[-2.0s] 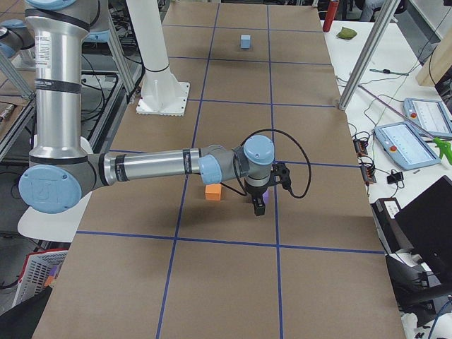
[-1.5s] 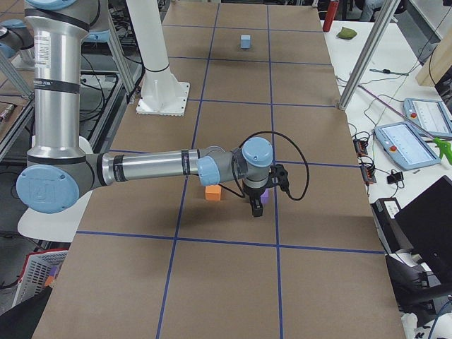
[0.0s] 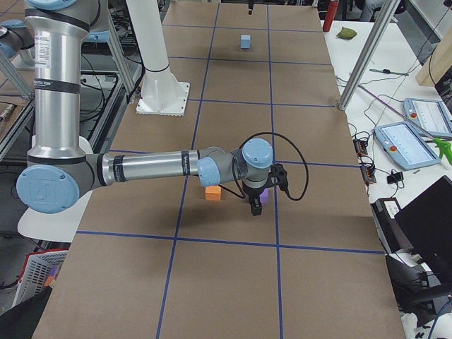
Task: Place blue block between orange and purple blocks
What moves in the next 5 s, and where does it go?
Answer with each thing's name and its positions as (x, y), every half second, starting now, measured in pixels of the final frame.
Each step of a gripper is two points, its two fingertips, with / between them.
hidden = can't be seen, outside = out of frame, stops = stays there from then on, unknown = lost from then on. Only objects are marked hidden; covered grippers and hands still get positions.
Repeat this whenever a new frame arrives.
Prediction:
light blue block: (245, 42) (245, 42) (245, 42) (245, 42) (245, 42) (246, 45) (248, 53) (250, 61) (249, 82) (245, 101) (241, 110)
robot's left gripper: (252, 8)/(250, 13) (247, 26)/(246, 32) (244, 32)/(244, 39) (244, 34)/(244, 41) (244, 39)/(244, 46) (245, 39)/(244, 46) (248, 42)/(247, 46) (253, 54)/(252, 58) (248, 80)/(248, 85) (245, 101)/(245, 108) (241, 109)/(240, 115)

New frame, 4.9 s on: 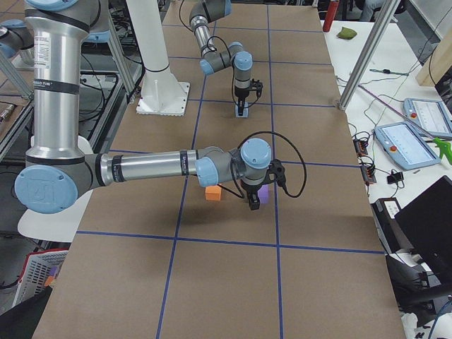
light blue block: (242, 109) (241, 111) hidden hidden hidden hidden (241, 111) (241, 111) (241, 111) (240, 124) (238, 148)
robot's left gripper: (241, 108)/(240, 115) (242, 106)/(240, 116) (246, 99)/(245, 109) (248, 75)/(247, 84) (248, 56)/(248, 64) stops
robot's right gripper: (246, 183)/(252, 205) (248, 179)/(255, 200) (253, 157)/(258, 177) (254, 124)/(255, 141) (243, 104)/(242, 118) (238, 100)/(236, 113) (242, 101)/(240, 114) (243, 104)/(241, 116) (243, 108)/(242, 119) (252, 109)/(251, 117) (260, 140)/(259, 150)

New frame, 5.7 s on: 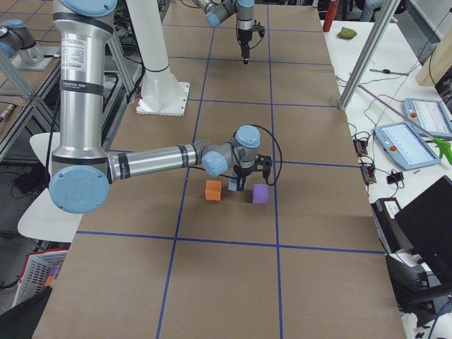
robot's left gripper: (244, 57)/(245, 64) (244, 57)/(245, 64) (244, 57)/(245, 64) (244, 57)/(245, 64) (244, 57)/(245, 64) (243, 57)/(245, 64) (244, 57)/(245, 64) (243, 57)/(245, 64) (243, 57)/(245, 64) (244, 53)/(246, 60) (251, 37)/(250, 44)
robot's right gripper: (241, 178)/(240, 189) (240, 185)/(238, 196) (239, 187)/(238, 198) (238, 187)/(237, 198) (240, 187)/(239, 197) (241, 187)/(240, 198) (241, 188)/(241, 198) (242, 184)/(241, 201) (242, 180)/(241, 198) (246, 181)/(245, 201) (251, 196)/(250, 218)

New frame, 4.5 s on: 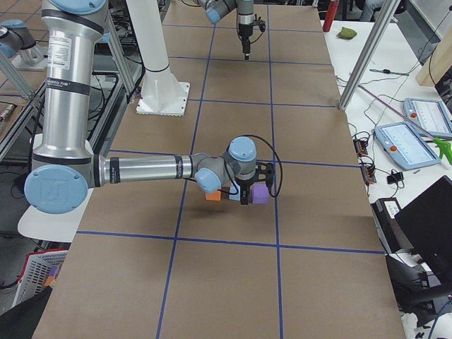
robot's left gripper: (244, 53)/(246, 60) (251, 37)/(250, 44) (259, 9)/(256, 15) outside/(257, 3) outside outside outside outside stops
robot's right gripper: (246, 181)/(245, 201) (251, 196)/(250, 218) (250, 207)/(250, 230) (254, 206)/(255, 230) (260, 197)/(260, 221) (254, 196)/(256, 219) (249, 201)/(254, 225) (246, 198)/(249, 222) (245, 189)/(248, 213) (252, 180)/(257, 203) (254, 177)/(258, 201)

